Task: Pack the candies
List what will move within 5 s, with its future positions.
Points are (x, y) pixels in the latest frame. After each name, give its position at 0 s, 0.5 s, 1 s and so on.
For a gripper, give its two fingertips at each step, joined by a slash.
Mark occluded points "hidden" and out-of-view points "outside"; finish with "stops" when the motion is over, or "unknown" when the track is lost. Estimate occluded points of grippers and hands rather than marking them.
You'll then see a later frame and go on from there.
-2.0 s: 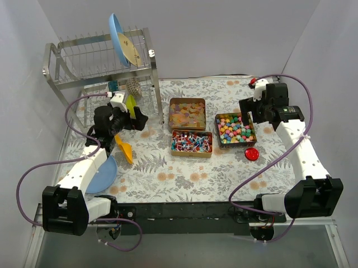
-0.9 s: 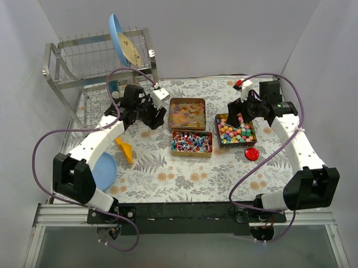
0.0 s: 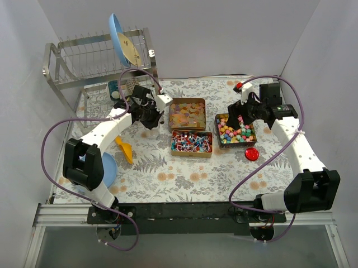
clear glass jar: (152, 132) (158, 144) (183, 173) (182, 176) stops
robot's left gripper: (156, 125)/(157, 126) (160, 137)/(161, 139) (186, 174)/(186, 175) (188, 174)/(188, 175) (189, 176)/(189, 178) (186, 170)/(188, 183) (145, 130)/(151, 150) (115, 135)/(126, 138) (117, 149)/(123, 144) (122, 151)/(125, 146) (121, 149)/(124, 145)
robot's right gripper: (227, 123)/(241, 113) (230, 126)/(244, 116) (232, 119)/(247, 110) (233, 122)/(248, 112) (232, 125)/(247, 116) (231, 129)/(246, 120) (231, 128)/(246, 118) (231, 128)/(246, 118) (233, 130)/(247, 120) stops

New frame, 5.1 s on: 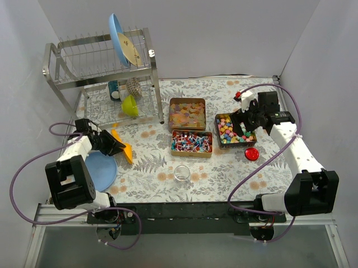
orange plastic scoop: (124, 147) (122, 149) (127, 151) (142, 150) (161, 149) (177, 147) (179, 142) (180, 143) (183, 142) (188, 140) (186, 138)
robot's left gripper: (122, 150)/(125, 146) (127, 148)/(128, 146) (128, 148)/(128, 147) (154, 162)/(155, 162) (170, 143)/(170, 143) (172, 155)/(172, 156) (174, 149)/(174, 151) (177, 150)/(177, 152) (173, 144)/(176, 154) (153, 144)/(162, 145) (164, 145)/(168, 143)
robot's right gripper: (234, 130)/(248, 120) (234, 132)/(248, 122) (234, 132)/(248, 122) (228, 130)/(237, 116) (217, 115)/(221, 99) (201, 132)/(199, 114) (200, 141)/(197, 125) (195, 141)/(192, 131) (197, 141)/(196, 136) (205, 141)/(205, 136) (201, 139)/(202, 135)

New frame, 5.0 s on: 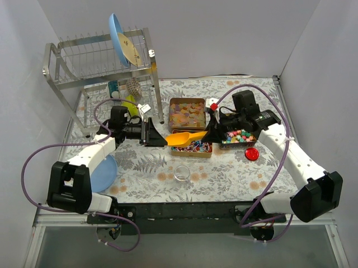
orange plastic scoop: (186, 138) (183, 141) (181, 144) (180, 144) (179, 144) (194, 138) (209, 132) (217, 133) (211, 140) (207, 142) (200, 144)
robot's left gripper: (164, 145)/(168, 143) (167, 146)/(167, 145) (166, 147)/(167, 146) (166, 148)/(166, 147) (165, 147)/(166, 146) (160, 143)/(163, 140) (157, 143)/(157, 143) (164, 147)/(165, 147) (170, 149)/(171, 148) stops
robot's right gripper: (201, 139)/(202, 135) (194, 142)/(195, 137) (198, 156)/(197, 142) (192, 156)/(191, 141) (189, 150)/(189, 141) (197, 141)/(197, 136) (222, 131)/(221, 125) (229, 132)/(228, 127) (223, 135)/(221, 130) (220, 139)/(219, 134) (212, 143)/(211, 138)

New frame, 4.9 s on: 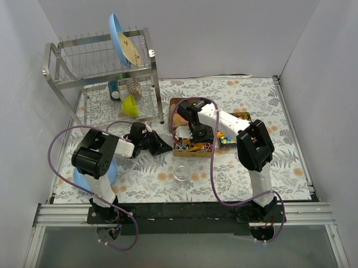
orange plastic scoop: (200, 145) (197, 144) (196, 145) (197, 143) (197, 141) (201, 129) (197, 149) (197, 157) (197, 158) (197, 158) (194, 152)
robot's left gripper: (172, 148)/(172, 148) (172, 148)/(172, 147) (161, 145)/(163, 143) (158, 144)/(162, 141) (153, 144)/(158, 142) (151, 149)/(157, 147) (148, 145)/(155, 143) (143, 141)/(150, 138) (140, 138)/(146, 135) (141, 138)/(146, 134) (149, 137)/(149, 137)
robot's right gripper: (213, 142)/(212, 138) (207, 146)/(207, 142) (206, 149)/(206, 145) (205, 148)/(205, 144) (210, 147)/(210, 142) (215, 134)/(215, 128) (216, 147)/(213, 142) (215, 149)/(212, 143) (216, 146)/(213, 141) (217, 145)/(213, 140) (218, 141)/(216, 136)

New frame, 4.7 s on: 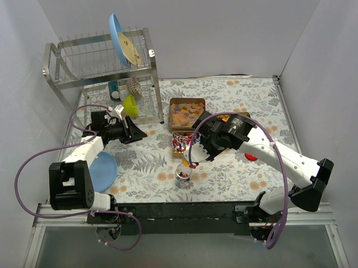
orange plastic scoop: (197, 157) (192, 146) (178, 134) (198, 138) (213, 135) (216, 132) (212, 133) (207, 140) (197, 144) stops
robot's left gripper: (142, 138)/(146, 135) (160, 140)/(160, 140) (161, 139)/(161, 139) (154, 135)/(155, 135) (160, 150)/(161, 150) (166, 151)/(167, 150) (170, 150)/(170, 150) (172, 148)/(172, 148) (174, 149)/(174, 149) (171, 149)/(172, 149) (163, 146)/(163, 145)
robot's right gripper: (218, 143)/(215, 138) (208, 145)/(207, 140) (189, 136)/(188, 130) (211, 138)/(211, 133) (224, 133)/(223, 128) (228, 128)/(227, 123) (220, 129)/(218, 124) (221, 138)/(219, 133) (207, 139)/(205, 135) (207, 147)/(206, 143) (205, 148)/(204, 144)

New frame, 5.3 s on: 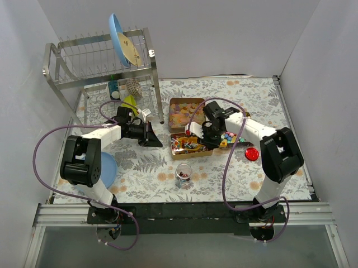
orange plastic scoop: (197, 144) (200, 144) (199, 142) (205, 138) (203, 152) (200, 157) (199, 159) hidden hidden hidden hidden
robot's left gripper: (162, 145)/(162, 145) (159, 146)/(160, 145) (158, 146)/(161, 145) (156, 142)/(159, 140) (155, 142)/(159, 141) (155, 141)/(159, 140) (154, 141)/(158, 139) (154, 139)/(158, 138) (164, 142)/(168, 141) (171, 144)/(176, 142) (161, 147)/(167, 146)
robot's right gripper: (209, 149)/(209, 144) (212, 148)/(213, 143) (210, 151)/(210, 146) (222, 141)/(222, 135) (222, 153)/(220, 147) (223, 152)/(220, 147) (222, 150)/(219, 145) (222, 147)/(218, 142) (226, 145)/(223, 140) (252, 150)/(250, 144) (252, 150)/(252, 144)

